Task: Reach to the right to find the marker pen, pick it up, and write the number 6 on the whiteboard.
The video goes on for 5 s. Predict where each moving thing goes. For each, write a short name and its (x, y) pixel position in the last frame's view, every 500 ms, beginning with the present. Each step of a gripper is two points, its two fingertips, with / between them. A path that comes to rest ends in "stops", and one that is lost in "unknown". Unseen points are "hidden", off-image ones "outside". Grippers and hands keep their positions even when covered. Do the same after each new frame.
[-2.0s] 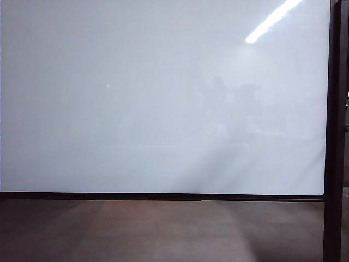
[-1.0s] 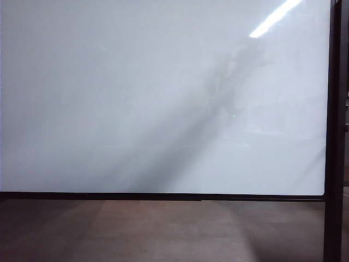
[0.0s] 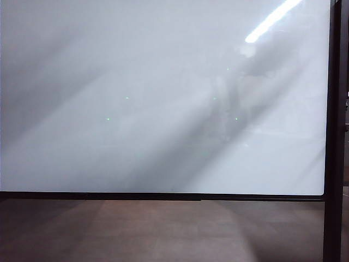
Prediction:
robot's right gripper: outside outside outside (339, 115)/outside (338, 125)/outside (345, 126)/outside outside outside outside outside outside

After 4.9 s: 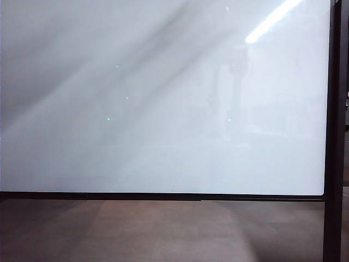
marker pen: hidden hidden (200, 20) (201, 17) (206, 17) (202, 23) (200, 26) (203, 27) (209, 25) (203, 13) (200, 24)
robot's right gripper: outside outside (200, 12)/(204, 13) (204, 11)/(209, 12) (206, 13)/(211, 13) (201, 23)/(205, 23) (201, 23)/(205, 24) (206, 26)/(210, 27) (211, 25)/(216, 26) (205, 7)/(210, 7) (201, 23)/(205, 22)

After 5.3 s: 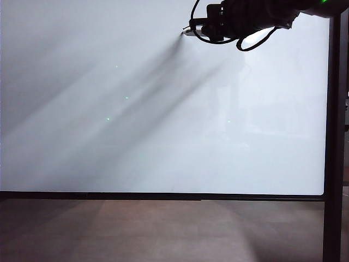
marker pen: (198, 33) (199, 31) (200, 29) (199, 35) (198, 44) (197, 45) (199, 30) (199, 33) (199, 37) (203, 39) (209, 40)
robot's right gripper: (201, 31)/(205, 31) (203, 28)/(207, 28) (203, 30)/(207, 30) (202, 36)/(206, 36) (201, 45)/(206, 45) (201, 48)/(205, 48) (201, 29)/(205, 29) (201, 35)/(206, 35) (202, 36)/(207, 36) (208, 40)/(212, 40) (214, 44)/(219, 43)

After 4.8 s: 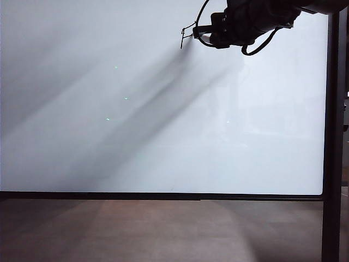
marker pen: (207, 39) (213, 42) (211, 51) (203, 35) (197, 48) (198, 50) (199, 51) (198, 53) (199, 53) (206, 56) (210, 57)
robot's right gripper: (211, 42)/(215, 42) (216, 47)/(220, 47) (215, 58)/(219, 57) (201, 38)/(205, 38) (199, 51)/(203, 51) (201, 54)/(205, 54) (201, 57)/(206, 56) (201, 58)/(205, 58) (203, 59)/(208, 58) (210, 64)/(214, 63) (213, 65)/(217, 65)

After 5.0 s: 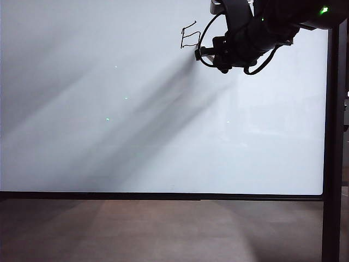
robot's left gripper: outside outside outside outside outside outside outside (34, 31)/(34, 31) (39, 43)/(39, 43) outside outside
robot's right gripper: (213, 65)/(217, 65) (214, 60)/(218, 59) (226, 2)/(231, 2) outside outside outside outside outside outside stops

